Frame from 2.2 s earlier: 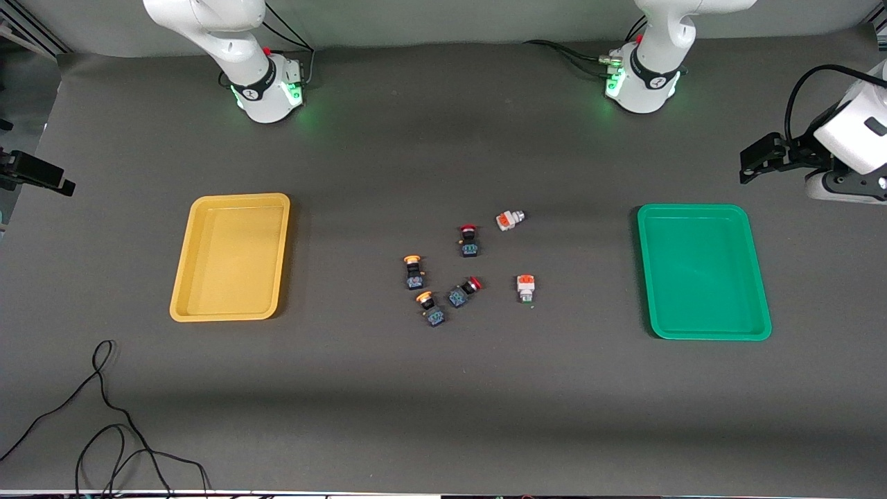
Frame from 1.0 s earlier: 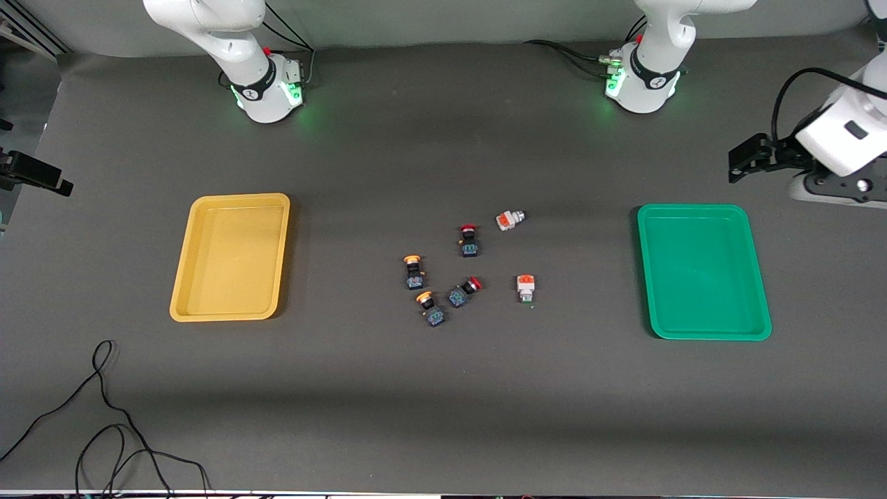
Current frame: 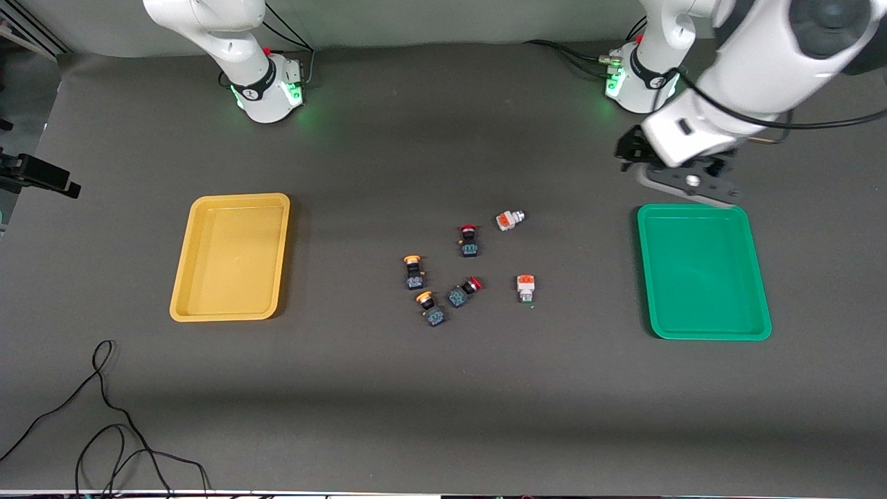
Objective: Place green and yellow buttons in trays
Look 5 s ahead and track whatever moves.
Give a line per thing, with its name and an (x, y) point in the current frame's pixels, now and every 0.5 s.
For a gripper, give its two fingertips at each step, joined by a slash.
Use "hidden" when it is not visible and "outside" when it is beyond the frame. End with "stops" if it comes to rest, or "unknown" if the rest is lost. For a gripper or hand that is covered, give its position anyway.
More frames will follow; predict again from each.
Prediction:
robot's left gripper: (628, 168)/(681, 183) (555, 160)/(605, 169) (502, 150)/(546, 166) (500, 142)/(535, 167) (500, 165)/(531, 189) (492, 189)/(519, 212) (493, 202)/(520, 223) (498, 207)/(524, 227) (504, 215)/(517, 225) (497, 220)/(511, 226) (533, 201)/(550, 205)
robot's right gripper: (24, 188)/(77, 193) (33, 190)/(87, 193) (33, 190)/(86, 193) (44, 198)/(97, 201) (98, 219)/(146, 222) (196, 266)/(241, 274) (272, 296)/(313, 308) (336, 296)/(373, 311) (378, 284)/(413, 298) (390, 272)/(427, 273) (388, 278)/(425, 276)

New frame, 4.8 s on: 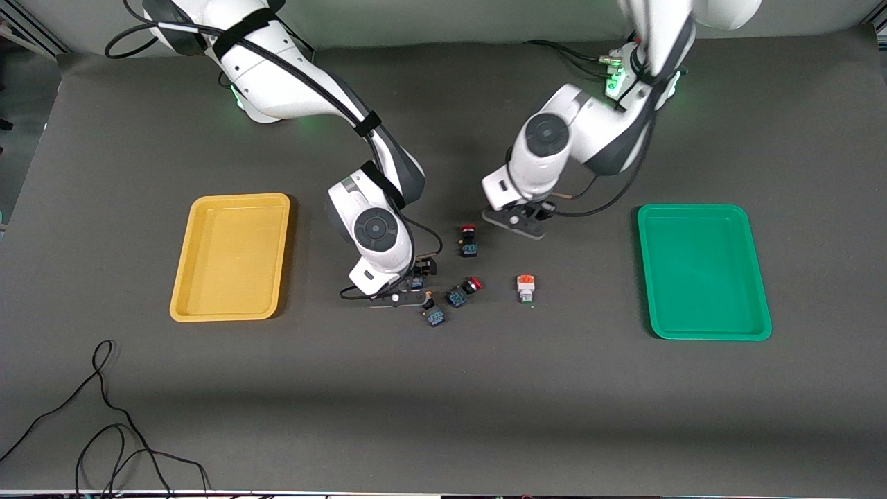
white and orange button: hidden hidden (723, 227) (708, 247) (691, 269) (682, 279) hidden (682, 279) stops
yellow-capped black button: (413, 272) hidden hidden hidden hidden (222, 288) (237, 287) (249, 282) stops
robot's left gripper: (509, 211)/(525, 217) (580, 204)/(598, 206) (706, 222)/(724, 219) (706, 252)/(723, 248) (674, 277)/(690, 274) (681, 279)/(718, 273) (669, 279)/(714, 274) (555, 263)/(599, 269) (502, 271)/(541, 276) (504, 281)/(539, 285) (513, 284)/(529, 285)
robot's right gripper: (386, 277)/(422, 275) (393, 279)/(428, 276) (407, 278)/(423, 277) (380, 274)/(398, 274) (274, 277)/(295, 280) (213, 291)/(233, 293) (224, 295)/(241, 297) (252, 284)/(268, 287) (248, 278)/(263, 283) (239, 276)/(256, 282) (210, 272)/(242, 283)

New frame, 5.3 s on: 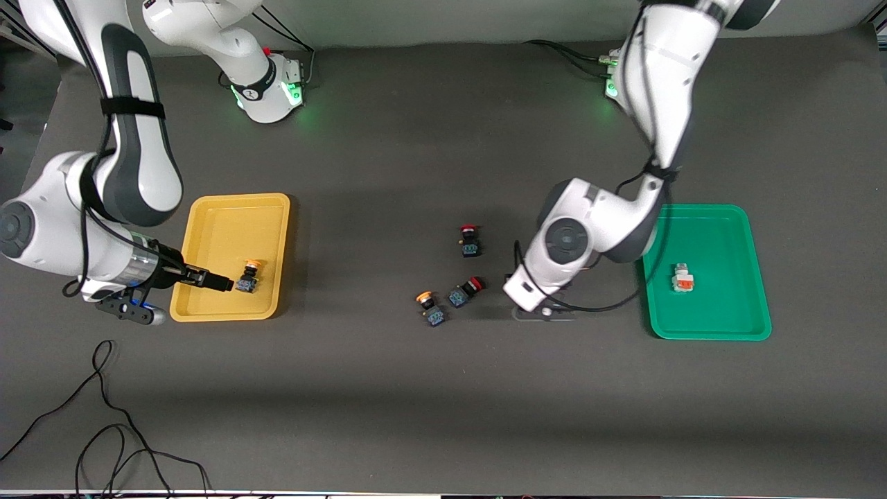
white and orange button: hidden (607, 279) (703, 284) (755, 282) (734, 274) (722, 269) stops
robot's left gripper: (522, 289)/(538, 289) (598, 278)/(616, 275) (714, 284)/(733, 281) (750, 278)/(768, 277) (720, 266)/(736, 265) (720, 265)/(754, 266) (766, 259)/(813, 260) (786, 244)/(837, 246) (790, 207)/(846, 211) (763, 184)/(822, 187) (754, 183)/(813, 186)
robot's right gripper: (196, 275)/(230, 285) (198, 280)/(239, 284) (183, 277)/(224, 283) (141, 271)/(178, 281) (133, 264)/(170, 273) (100, 237)/(139, 244) (132, 241)/(173, 247) (210, 272)/(252, 283) (301, 303)/(345, 308) (375, 320)/(417, 313) (415, 316)/(452, 306)

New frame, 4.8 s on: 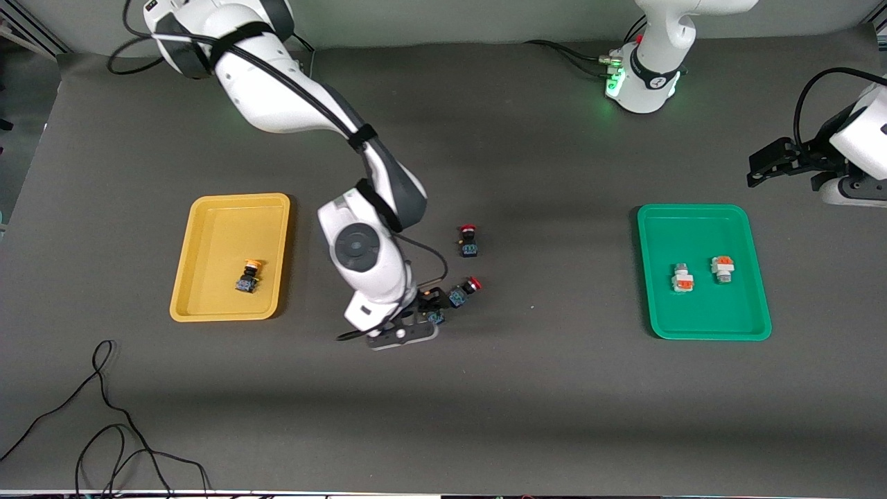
yellow-capped black button: (431, 309) (431, 309) (431, 309) hidden (330, 292) (250, 281) (167, 279) (196, 274) (206, 272) stops
robot's left gripper: (752, 182)/(811, 185) (755, 188)/(815, 191) (742, 203)/(802, 205) (740, 193)/(799, 196) stops
robot's right gripper: (396, 321)/(435, 313) (415, 316)/(451, 306) (408, 316)/(442, 307) (417, 319)/(433, 315) (375, 308)/(394, 310) (230, 275)/(252, 277) (160, 280)/(179, 280) (192, 274)/(209, 274) (199, 273)/(216, 274) (190, 273)/(222, 273) (143, 246)/(183, 247)

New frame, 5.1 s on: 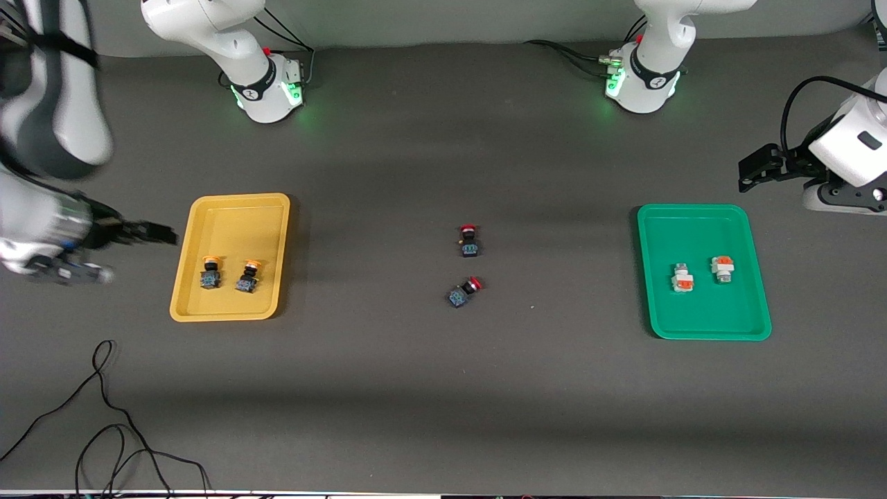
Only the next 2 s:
robot's right gripper: (133, 240)/(175, 240) (55, 195)/(103, 197) (50, 194)/(98, 196) (32, 181)/(78, 184) (40, 168)/(89, 169)

